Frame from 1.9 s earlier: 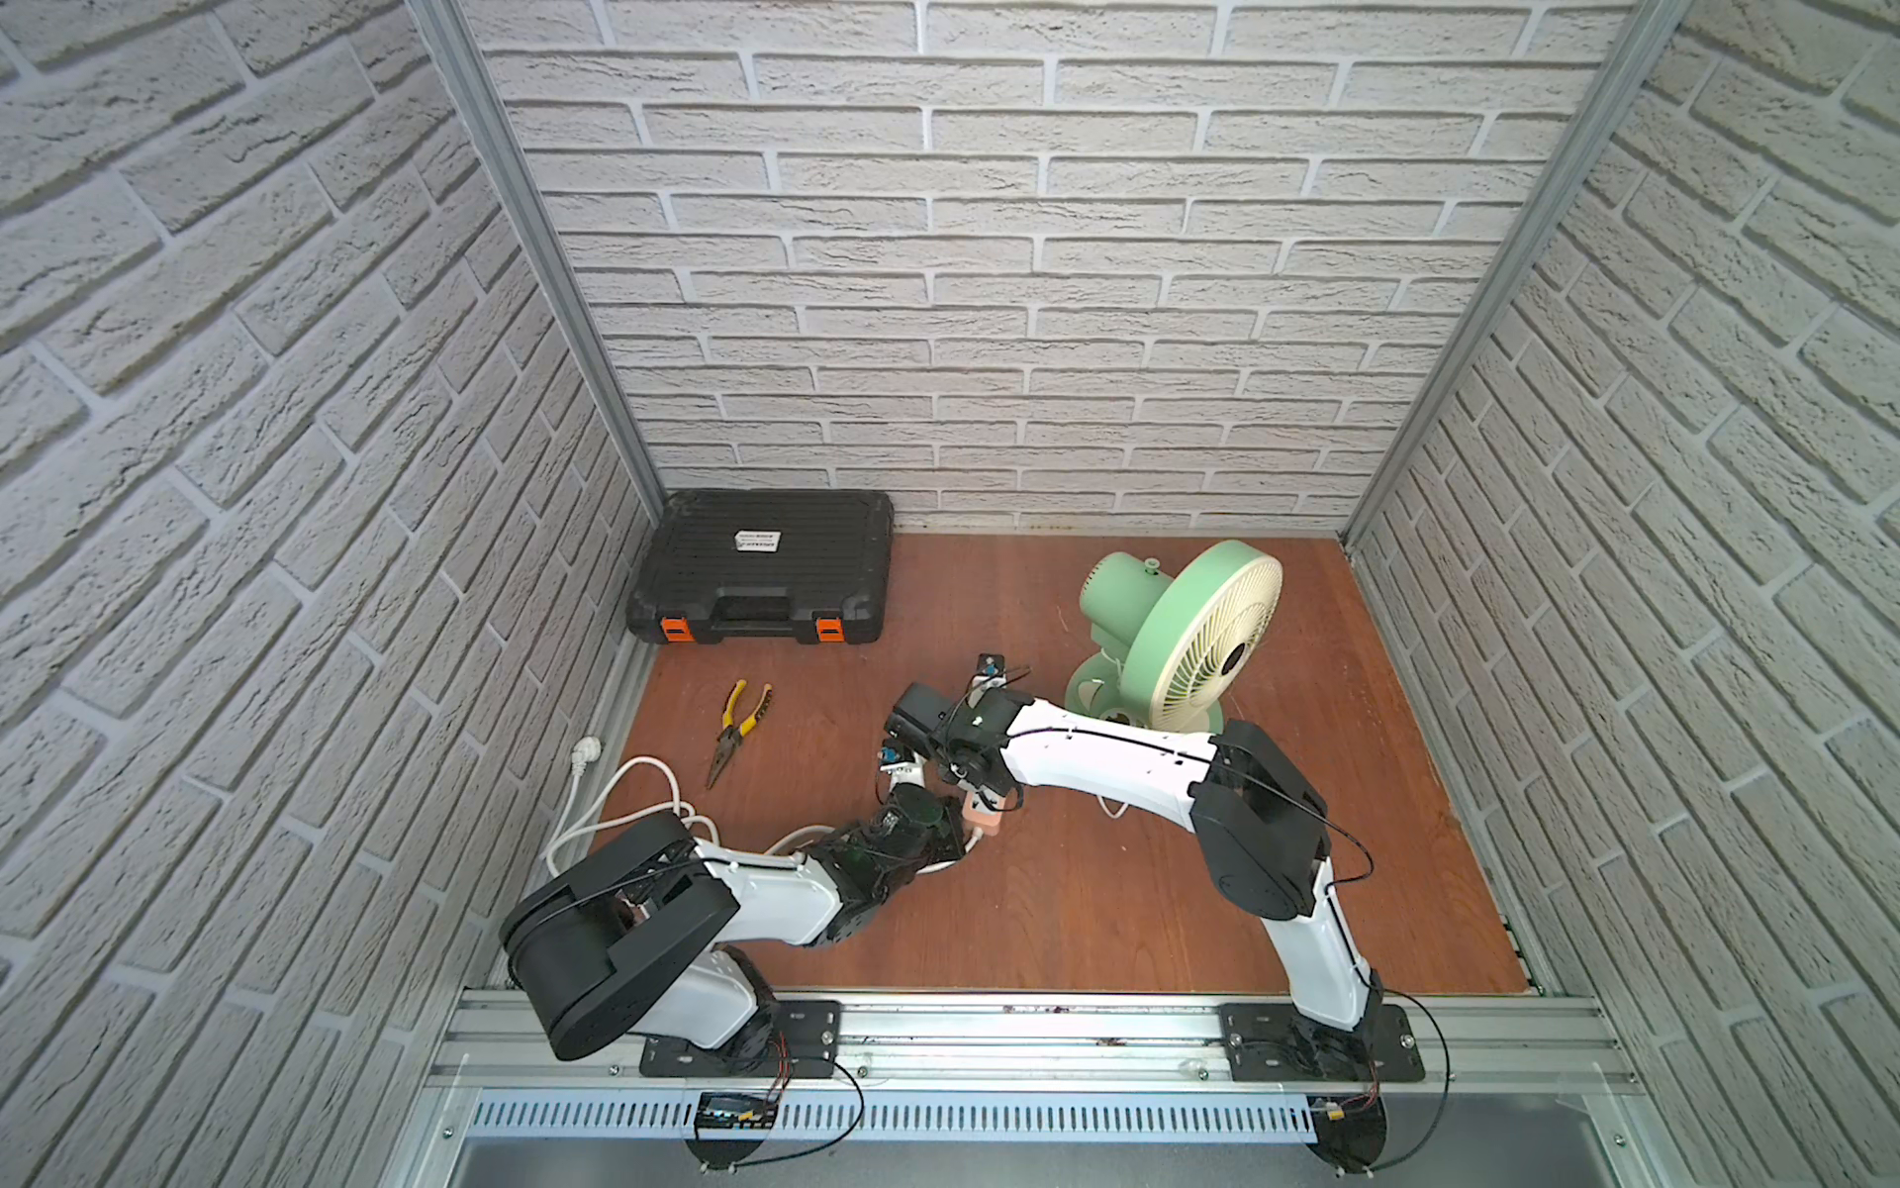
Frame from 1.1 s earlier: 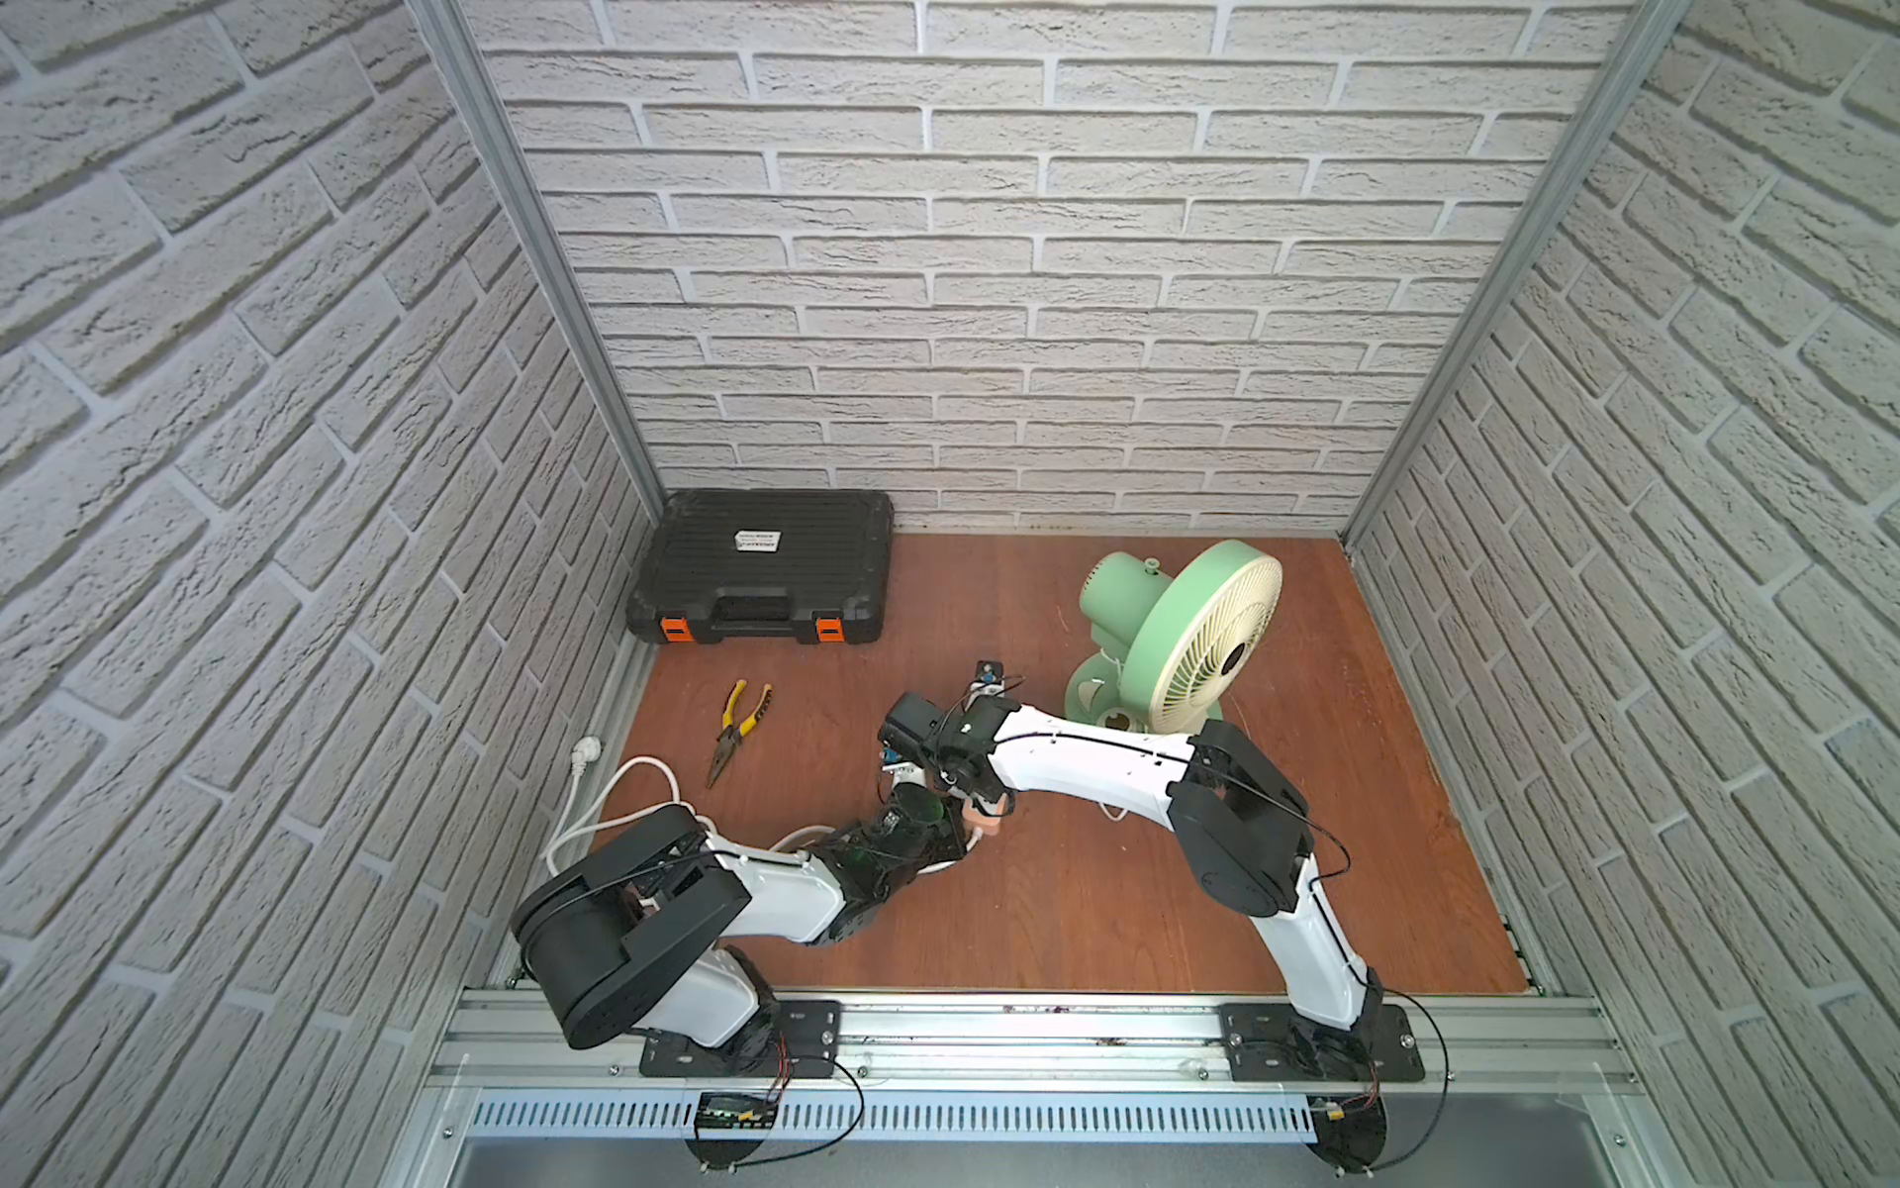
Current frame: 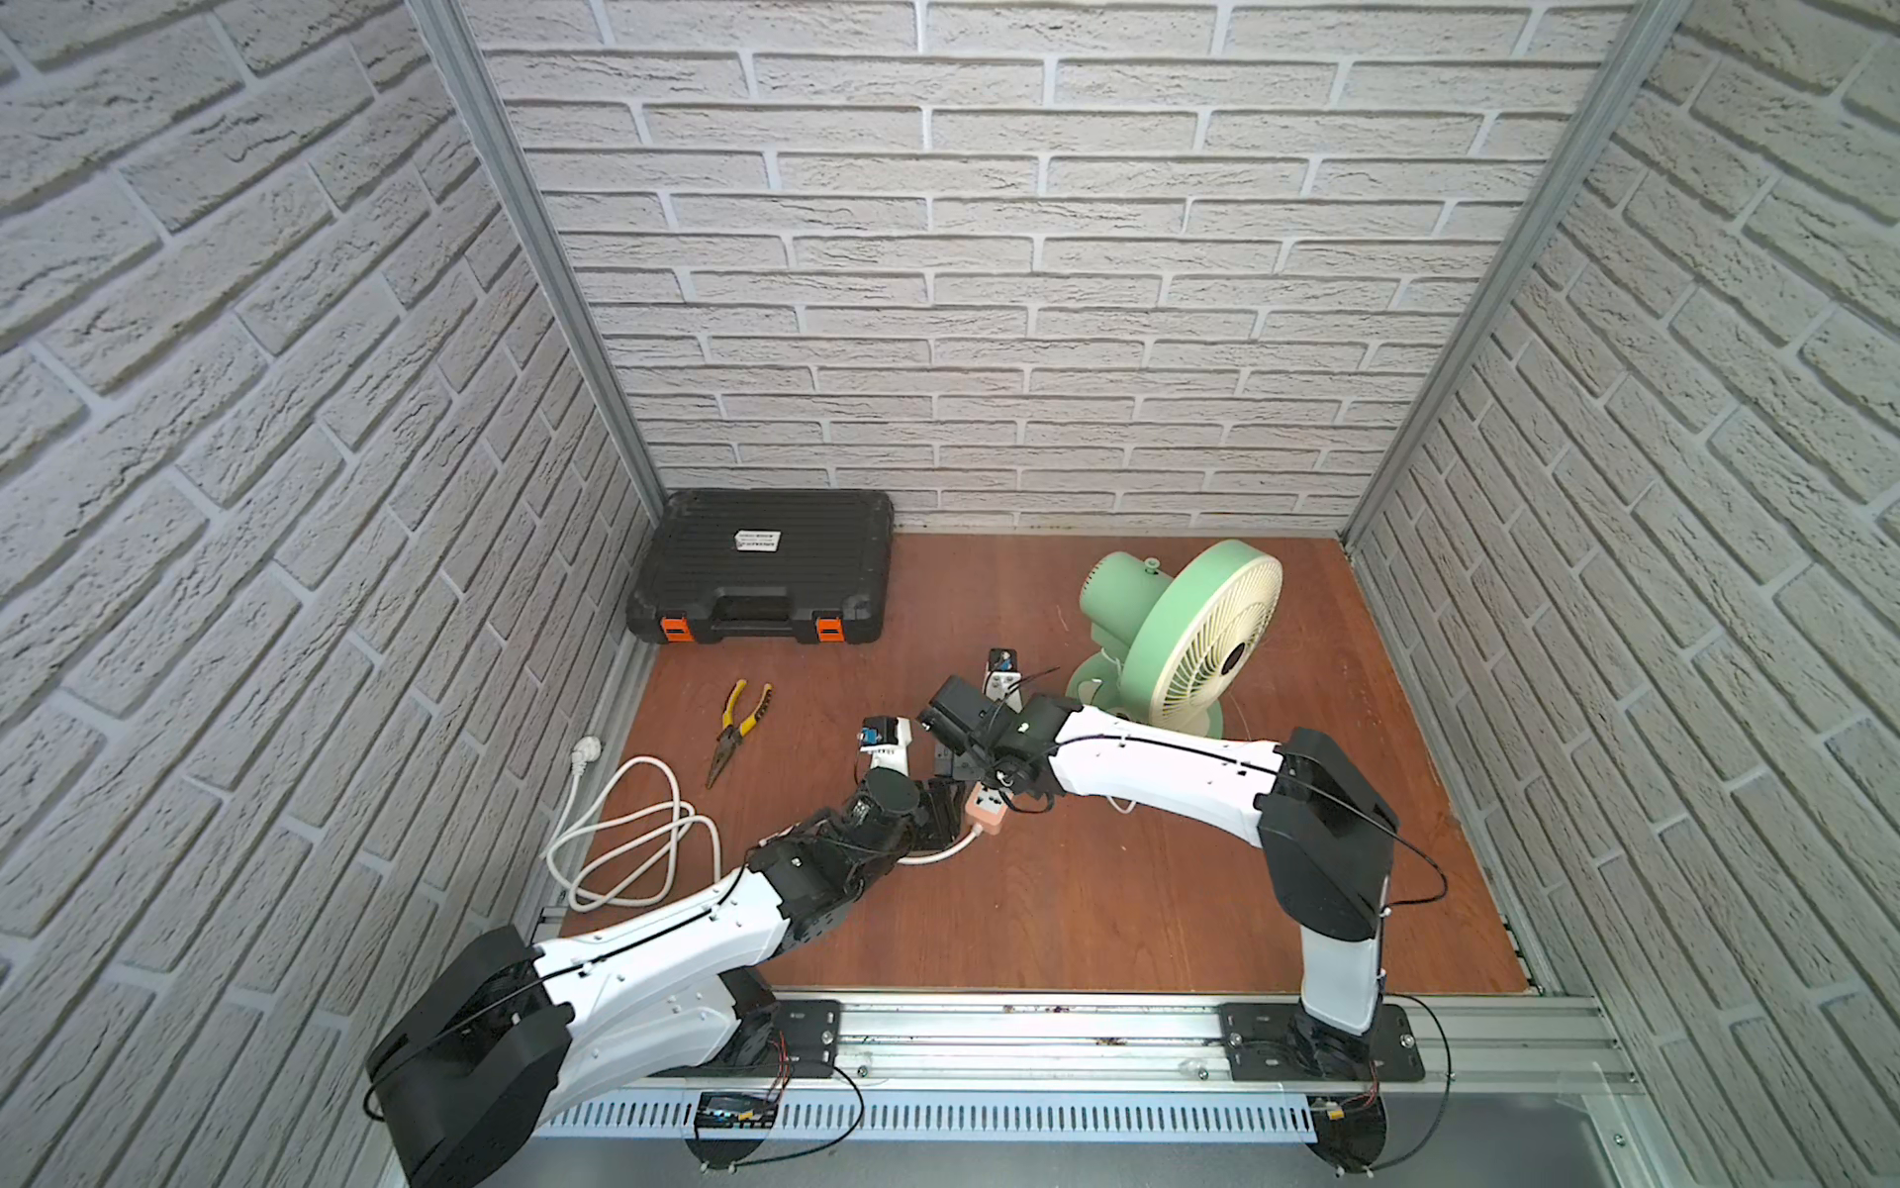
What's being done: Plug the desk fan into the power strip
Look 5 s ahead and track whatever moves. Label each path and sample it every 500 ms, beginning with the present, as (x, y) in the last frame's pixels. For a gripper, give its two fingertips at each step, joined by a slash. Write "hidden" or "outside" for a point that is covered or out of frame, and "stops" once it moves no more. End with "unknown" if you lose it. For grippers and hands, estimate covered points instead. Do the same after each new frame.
orange power strip: (994, 787) (1012, 802) (1012, 826) stops
robot's left gripper: (918, 782)/(958, 782) (923, 773)/(990, 787) (938, 801)/(1000, 829) (952, 810)/(1010, 844) (938, 834)/(997, 869) (938, 837)/(997, 872) (864, 776)/(937, 782) (832, 714)/(913, 722) (692, 674)/(774, 664) (722, 711)/(793, 712) (740, 697)/(808, 702)
robot's right gripper: (952, 745)/(1024, 749) (971, 745)/(1044, 743) (969, 785)/(1038, 772) (979, 797)/(1045, 779) (962, 828)/(1023, 808) (970, 832)/(1032, 814) (1065, 1009)/(1118, 956) (1115, 873)/(1175, 817) (1342, 706)/(1430, 751) (1292, 720)/(1369, 749) (1228, 690)/(1300, 697)

